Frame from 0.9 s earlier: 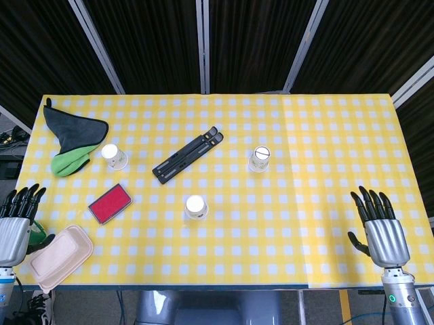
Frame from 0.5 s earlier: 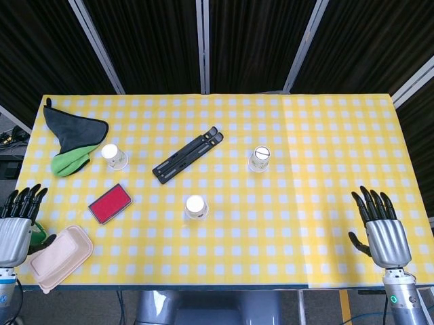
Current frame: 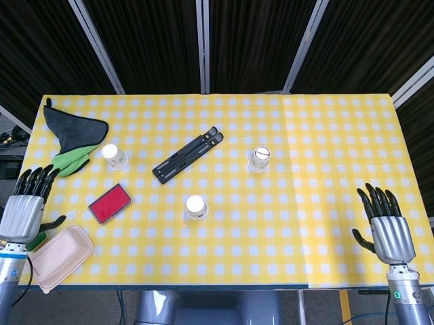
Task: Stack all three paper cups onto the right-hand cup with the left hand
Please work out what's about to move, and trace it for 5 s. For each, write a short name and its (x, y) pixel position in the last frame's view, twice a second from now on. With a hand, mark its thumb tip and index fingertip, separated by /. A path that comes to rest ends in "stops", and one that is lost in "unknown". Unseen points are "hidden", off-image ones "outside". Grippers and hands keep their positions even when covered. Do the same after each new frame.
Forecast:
white paper cup: (115, 156) (115, 156) (115, 156) (115, 156) (121, 152) (151, 158) (180, 180) (191, 196) (194, 203) (196, 206) (196, 206)
left robot hand: (64, 217)/(59, 169) (81, 180)/(78, 141) (91, 165)/(92, 131) (105, 163)/(108, 136) (114, 158)/(119, 135) (142, 164)/(150, 142) (170, 184)/(184, 165) (180, 198)/(196, 180) (182, 205)/(201, 183) (183, 211)/(205, 183) (185, 213)/(203, 193)
right robot hand: (353, 230)/(358, 189) (357, 227)/(363, 186) (362, 225)/(370, 183) (364, 225)/(372, 184) (365, 225)/(373, 184) (367, 224)/(376, 183) (371, 223)/(382, 182) (374, 223)/(386, 181) stops

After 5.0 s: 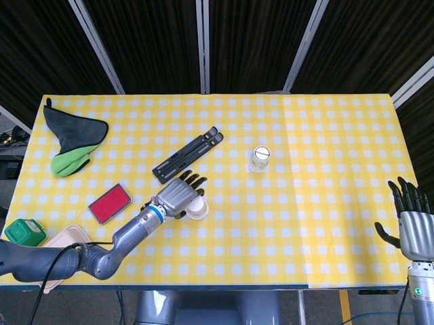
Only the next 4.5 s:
white paper cup: (196, 206) (202, 203) (221, 179) (243, 159) (263, 156) stops
white paper cup: (197, 207) (203, 204) (222, 180) (245, 160) (264, 158) (264, 156) (260, 157) stops
left robot hand: (185, 213)/(203, 193) (192, 207)/(208, 189) (211, 183)/(226, 164) (234, 164)/(248, 144) (254, 161)/(268, 141) (255, 160)/(271, 139) (254, 160)/(275, 126) (248, 158)/(269, 121) (184, 175)/(198, 136) (146, 185)/(155, 144)
right robot hand: (376, 223)/(389, 181) (376, 223)/(389, 181) (382, 220)/(397, 179) (383, 219)/(399, 178) (387, 218)/(404, 177) (389, 217)/(408, 177) (389, 218)/(408, 177) (391, 219)/(410, 177) (384, 220)/(401, 179) (380, 221)/(395, 179)

